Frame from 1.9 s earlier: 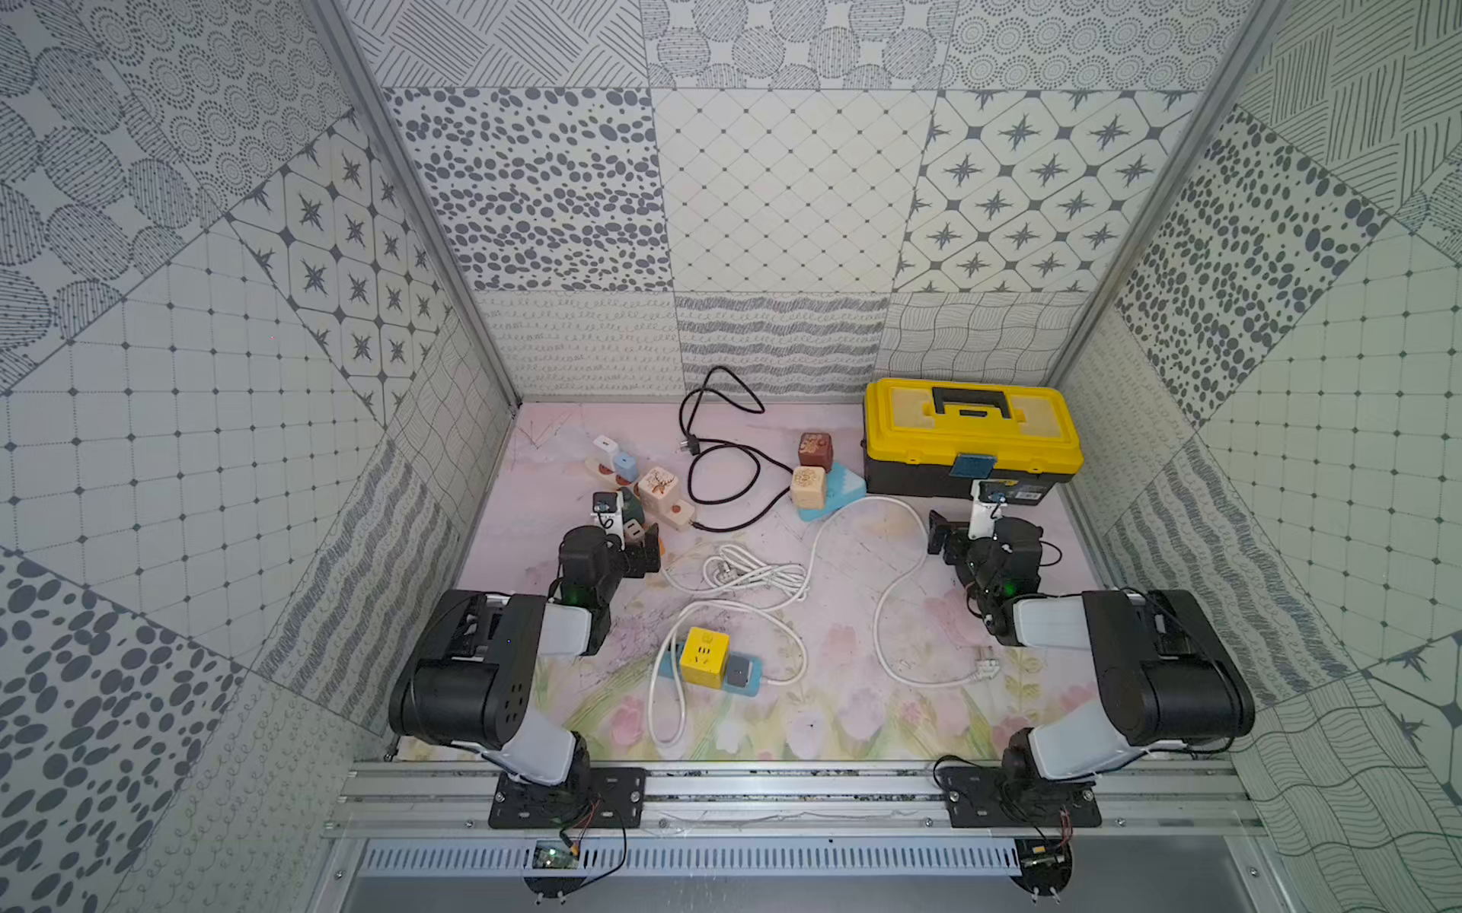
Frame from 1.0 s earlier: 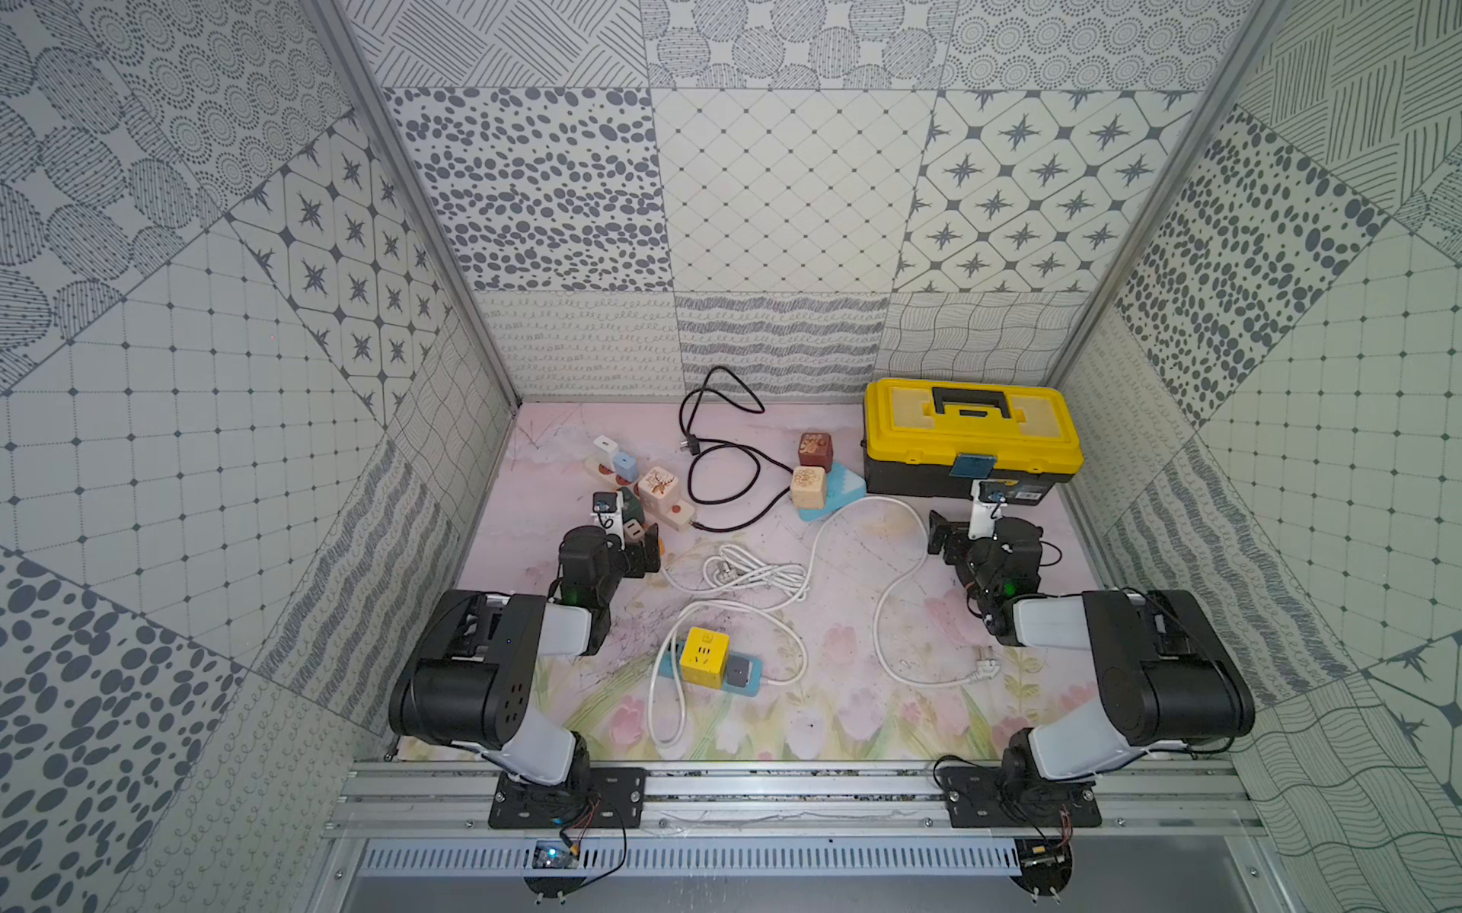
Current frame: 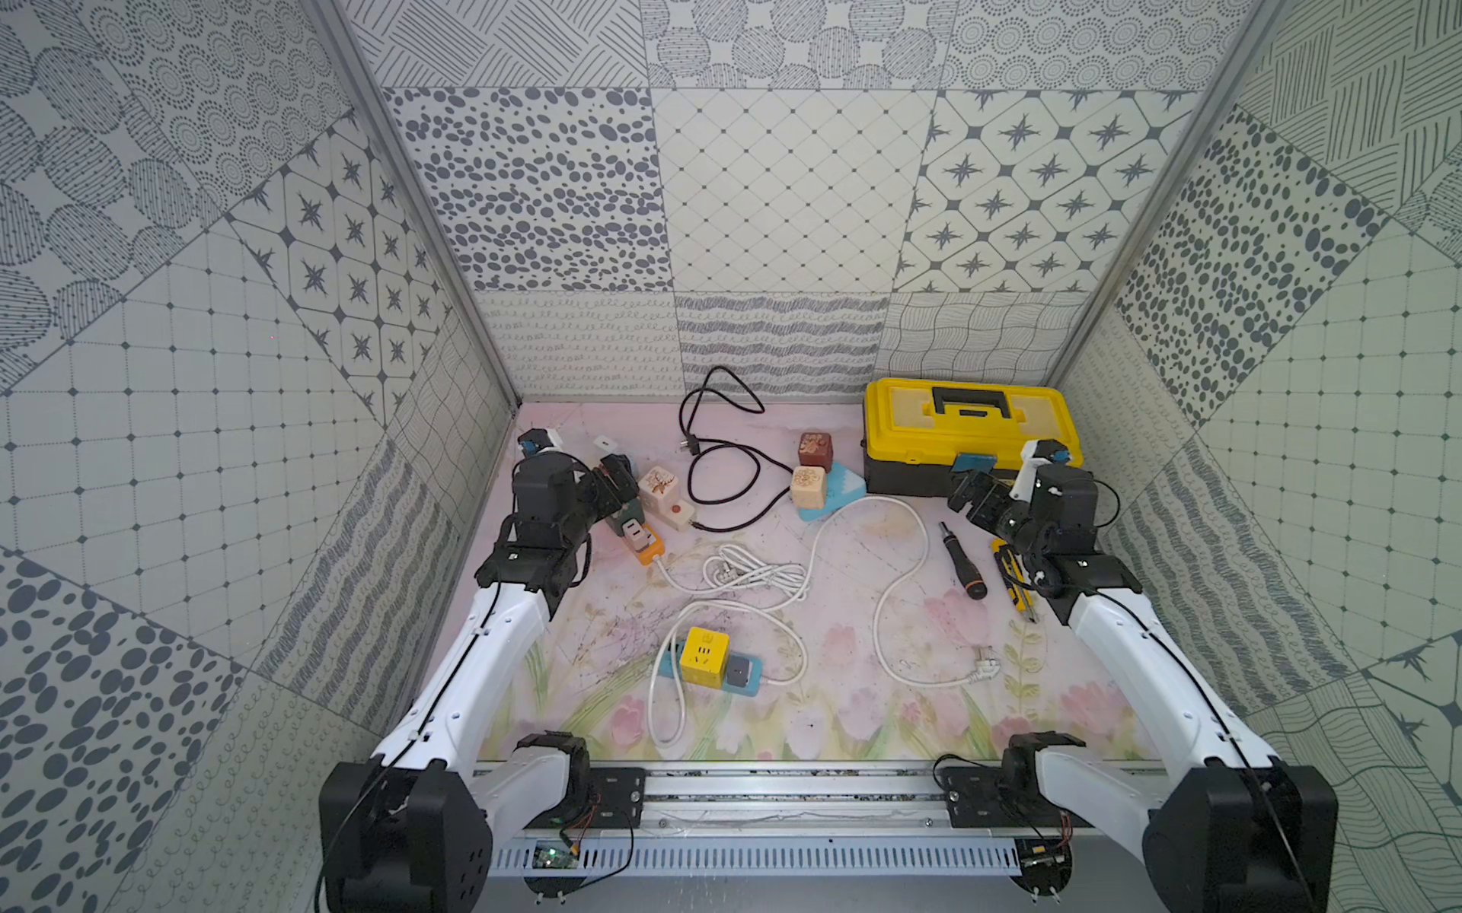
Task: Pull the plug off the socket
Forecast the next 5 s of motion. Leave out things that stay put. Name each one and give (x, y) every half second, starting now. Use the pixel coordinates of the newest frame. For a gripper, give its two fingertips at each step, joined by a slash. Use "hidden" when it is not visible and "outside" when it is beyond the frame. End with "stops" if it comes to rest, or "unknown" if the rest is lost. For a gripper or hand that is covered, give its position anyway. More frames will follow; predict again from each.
yellow cube adapter: (704, 655) (704, 655) (704, 655) (704, 655) (745, 626) (769, 611) (778, 614) stops
blue power strip: (710, 666) (710, 666) (710, 666) (710, 666) (751, 639) (778, 626) stops
robot's left gripper: (575, 486)/(624, 458) (657, 557)/(689, 536) (670, 581)/(701, 561) (658, 587)/(682, 566) (676, 593)/(684, 584) (733, 581)/(733, 581) (779, 592)/(780, 591) (775, 582)/(776, 581) (754, 599)/(756, 598) (762, 605)/(764, 604) (765, 605)/(767, 604)
robot's right gripper: (951, 474)/(997, 499) (776, 593)/(817, 568) (700, 684)/(722, 626) (687, 682)/(705, 627) (738, 632)/(759, 599) (752, 613)/(777, 585) (758, 617)/(783, 589) stops

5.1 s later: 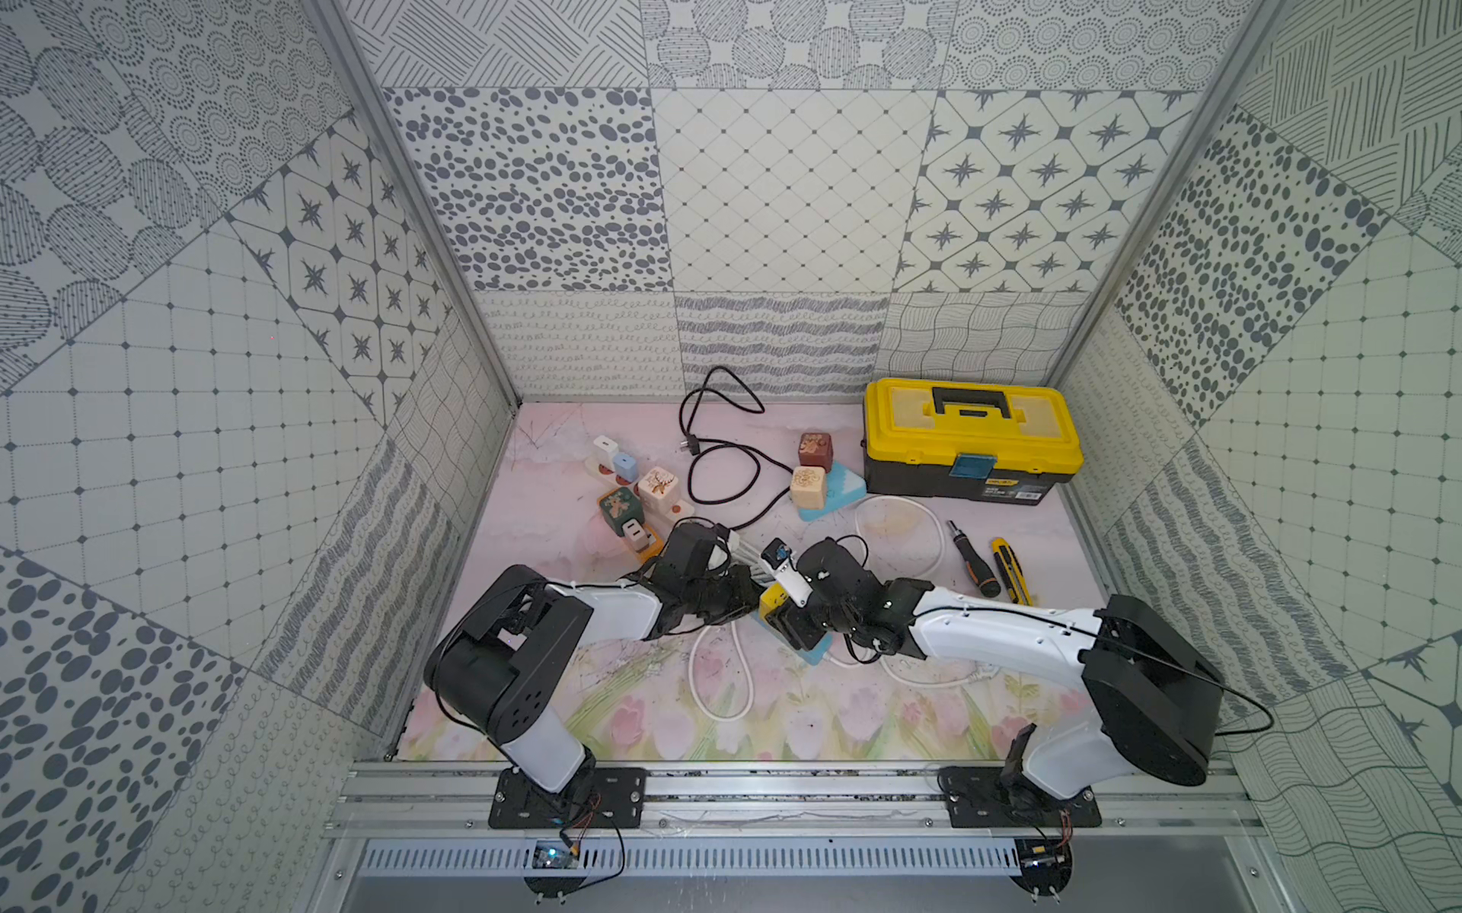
yellow cube adapter: (779, 603) (834, 607) (888, 611) (935, 617) (948, 630) (955, 632) stops
robot's left gripper: (766, 604)/(768, 604) (771, 603)/(772, 603) (766, 575)/(774, 572) (766, 568)/(781, 564) (785, 593)/(808, 600) (803, 618)/(826, 639) (793, 632)/(813, 651) (787, 637)/(807, 655) (800, 629)/(818, 645) stops
robot's right gripper: (768, 616)/(792, 589) (766, 581)/(793, 557) (861, 554)/(898, 551) (919, 596)/(950, 616) (933, 595)/(976, 630) (895, 570)/(945, 593) (827, 600)/(859, 606) (818, 629)/(845, 634) (812, 629)/(836, 634) stops

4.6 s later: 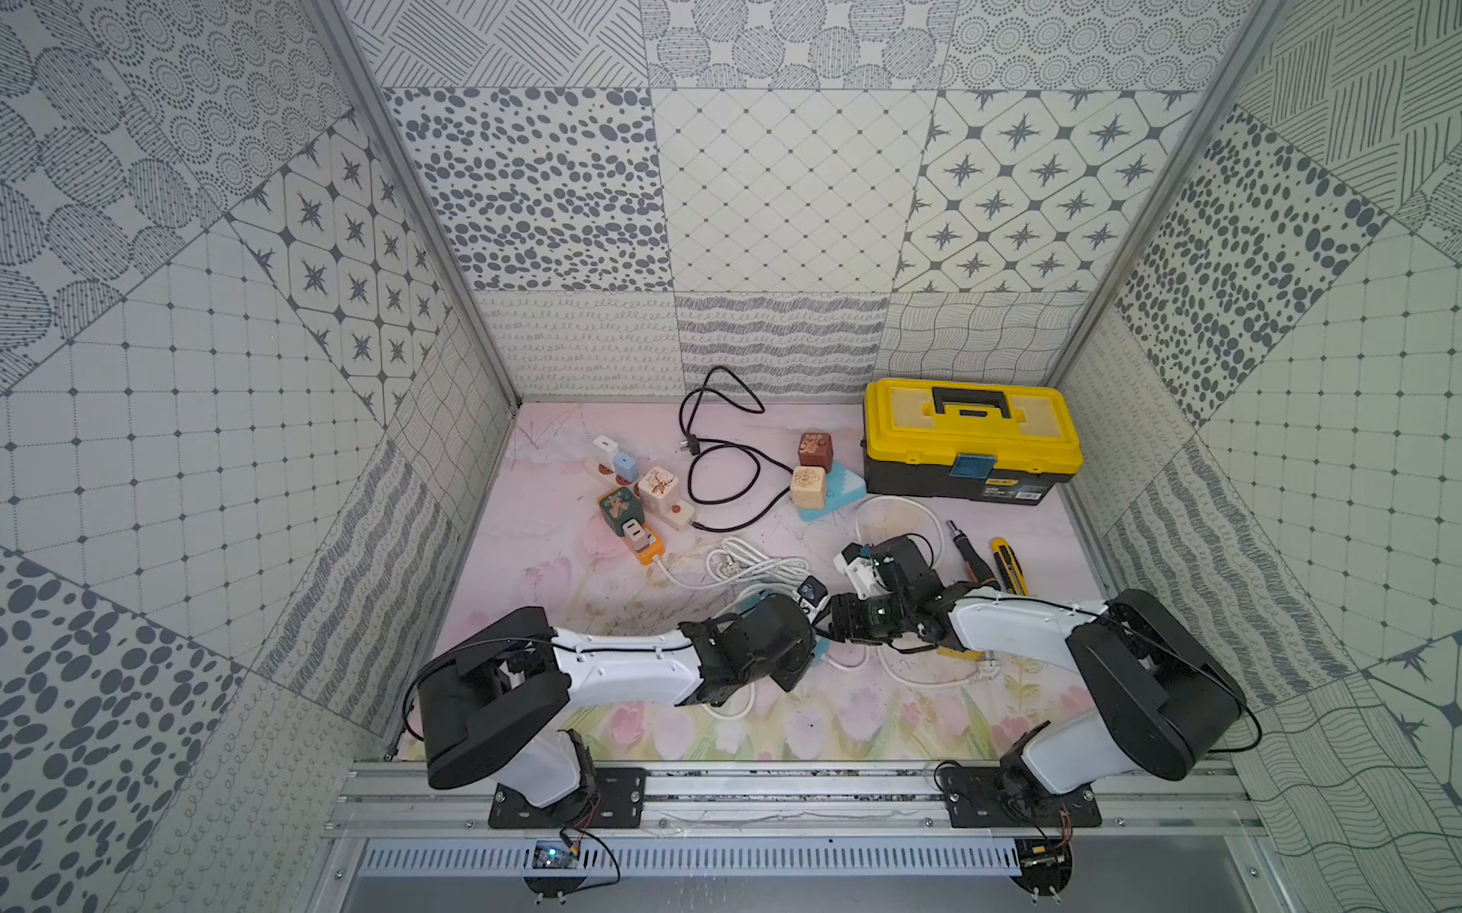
small gray plug: hidden hidden (804, 623) hidden hidden (665, 657) stops
robot's left gripper: (800, 630)/(814, 643) (795, 628)/(808, 641) (796, 612)/(810, 624) (742, 551)/(760, 554) (655, 613)/(675, 611) (652, 667)/(671, 666) (649, 660)/(677, 658) (627, 597)/(653, 587) (636, 536)/(655, 525) (630, 527)/(651, 514) (626, 523)/(648, 510)
robot's right gripper: (810, 630)/(833, 633) (806, 630)/(827, 632) (802, 623)/(822, 624) (802, 597)/(835, 602) (817, 575)/(863, 580) (823, 584)/(870, 588) (824, 583)/(871, 587) (783, 577)/(831, 574) (753, 583)/(801, 575) stops

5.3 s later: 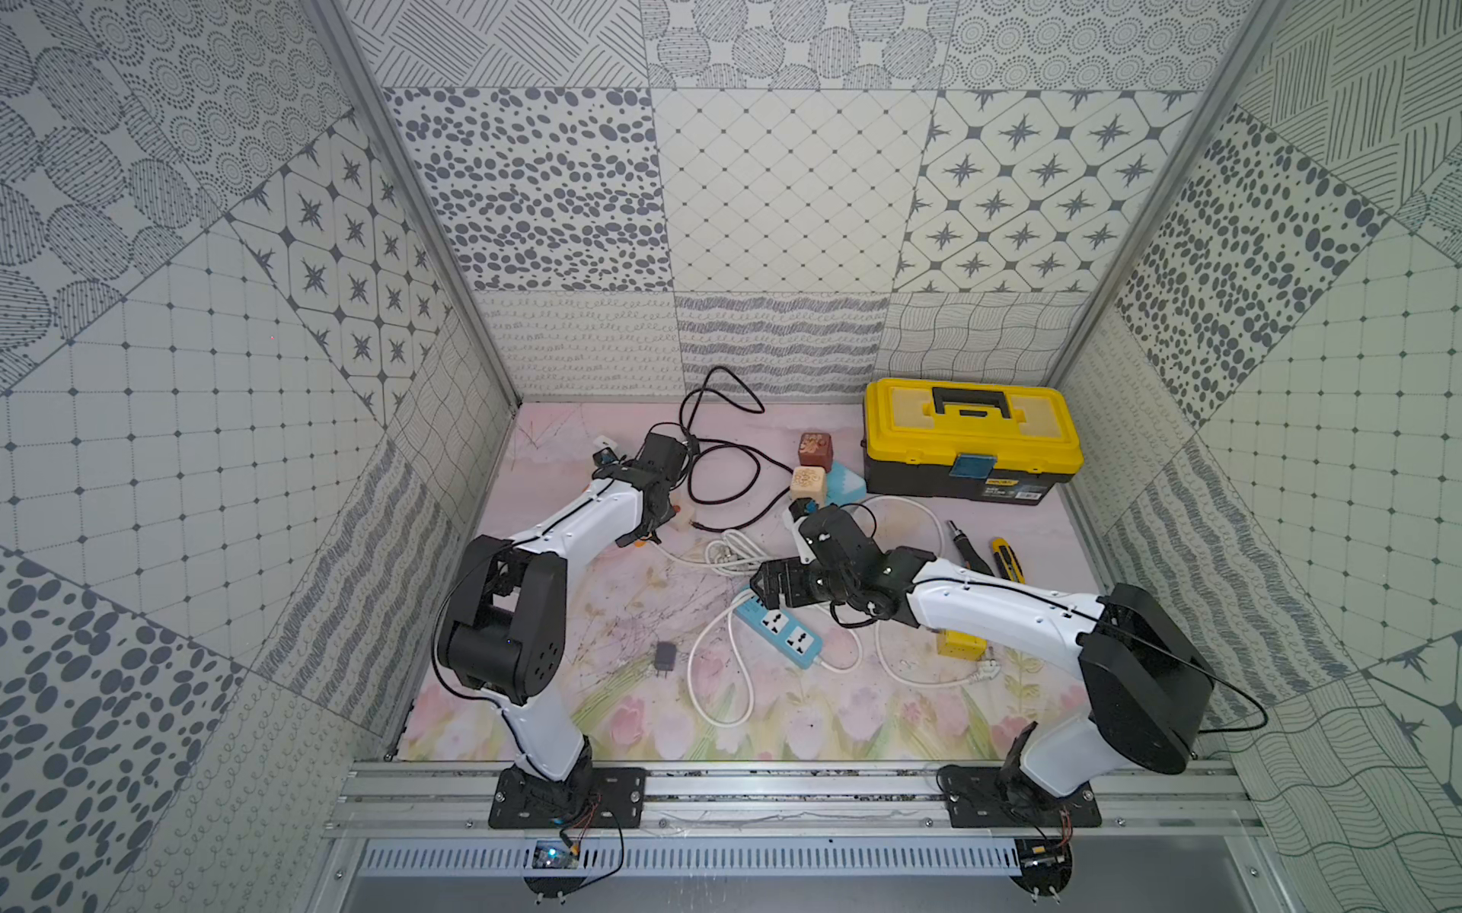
robot's left gripper: (620, 526)/(641, 514) (623, 529)/(637, 521) (621, 551)/(635, 543) (622, 565)/(637, 557) (625, 569)/(640, 562) (625, 569)/(641, 562) (610, 543)/(627, 534) (543, 587)/(555, 571) (567, 619)/(573, 602) (564, 622)/(570, 597) (558, 571)/(579, 534)
robot's right gripper: (751, 584)/(799, 576) (718, 572)/(762, 563) (663, 550)/(684, 551) (644, 546)/(660, 550) (639, 556)/(654, 560) stops

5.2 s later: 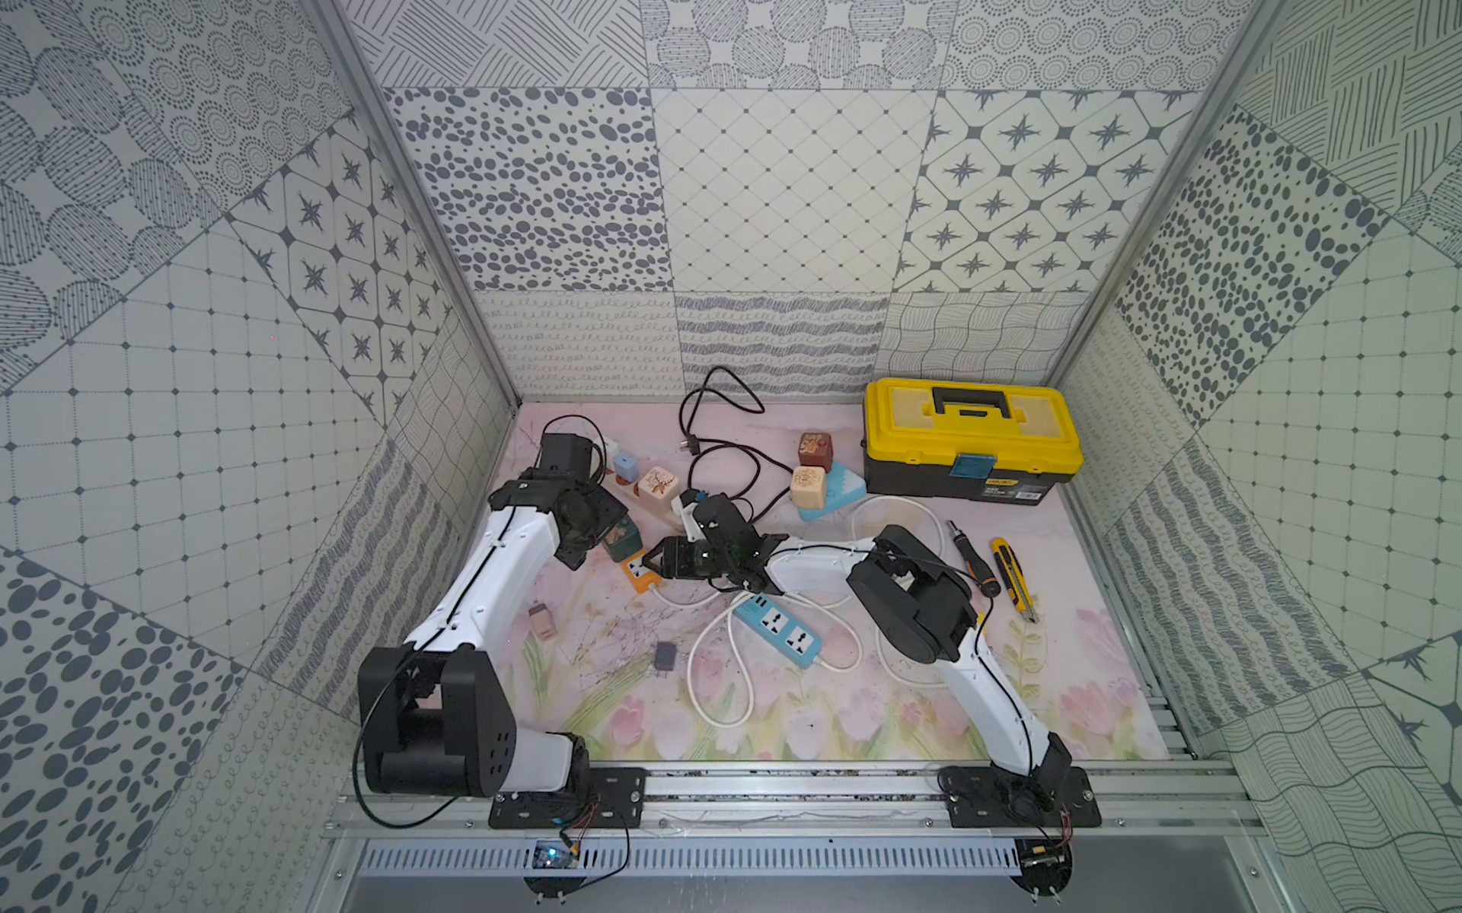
robot's left gripper: (580, 550)/(610, 515) (603, 550)/(639, 523) (609, 556)/(641, 535) (611, 555)/(641, 537) (608, 555)/(639, 536) (614, 567)/(644, 548) (615, 563)/(644, 544) (613, 555)/(642, 535) (607, 538)/(634, 516) (561, 509)/(593, 492) (522, 522)/(557, 519)

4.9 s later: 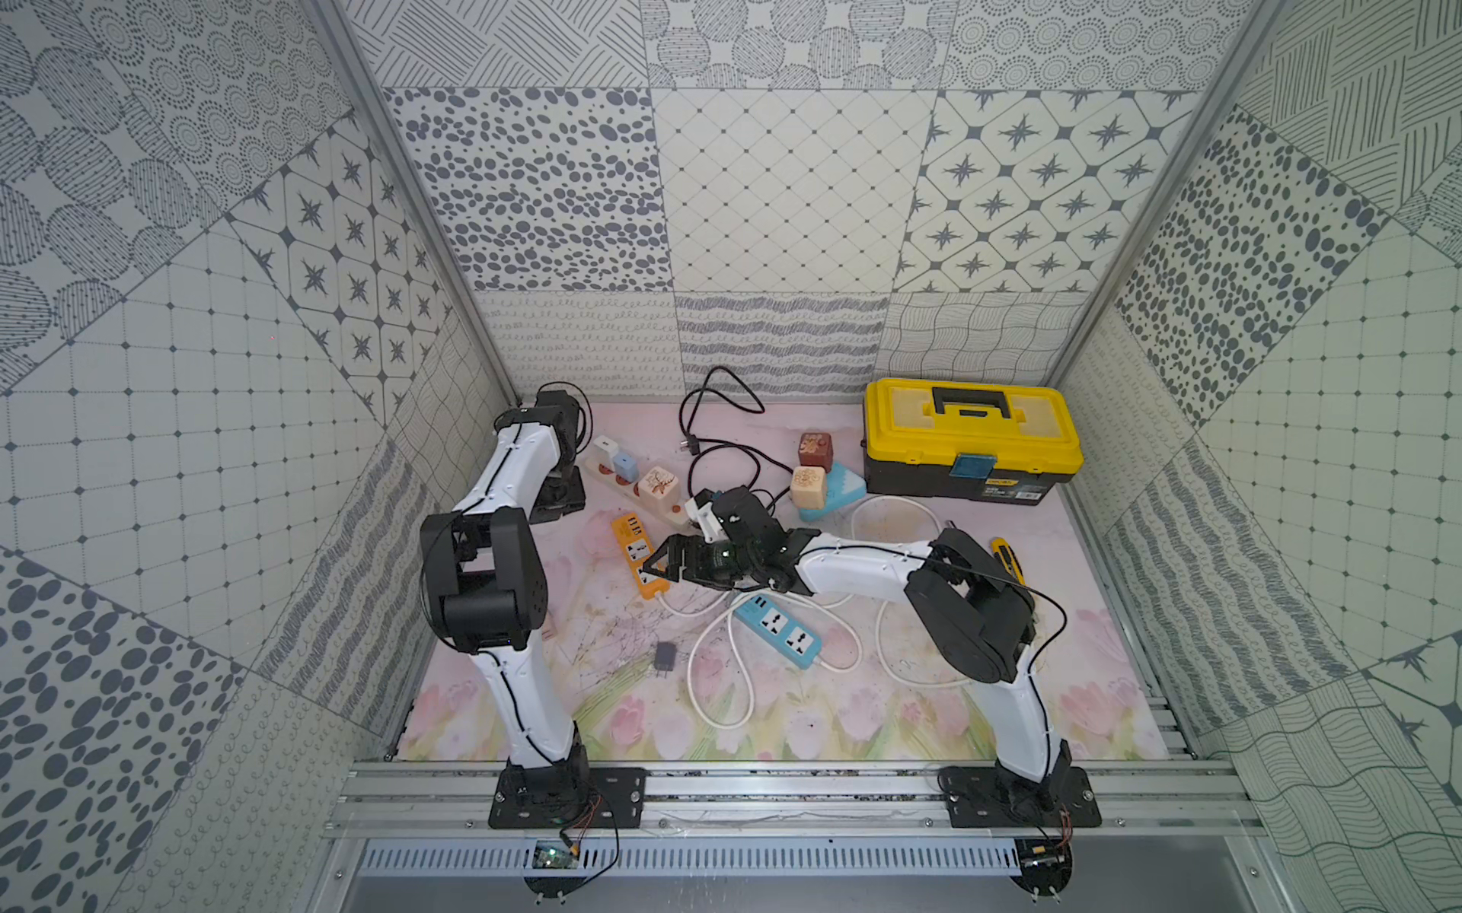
beige cube adapter: (806, 486) (806, 486) (806, 486) hidden hidden (806, 486) (806, 486) hidden hidden (788, 511) (788, 511)
dark red cube adapter: (816, 450) (816, 450) (816, 450) (816, 450) hidden (816, 450) (816, 450) (814, 457) (810, 465) (797, 472) (797, 472)
robot's left gripper: (527, 518)/(563, 513) (516, 540)/(550, 544) (517, 540)/(556, 545) (521, 531)/(574, 525) (633, 539)/(661, 519) (768, 496)/(808, 493) (799, 470)/(840, 473) (800, 478)/(829, 480) (785, 498)/(815, 497) (774, 505)/(803, 501) (777, 507)/(804, 502)
robot's right gripper: (643, 569)/(681, 577) (662, 571)/(697, 571) (697, 548)/(736, 547) (746, 523)/(795, 518) (782, 493)/(836, 488) (839, 514)/(895, 521) (848, 534)/(902, 543) (845, 533)/(897, 543) (816, 534)/(852, 558) (812, 514)/(828, 536) (817, 505)/(827, 526)

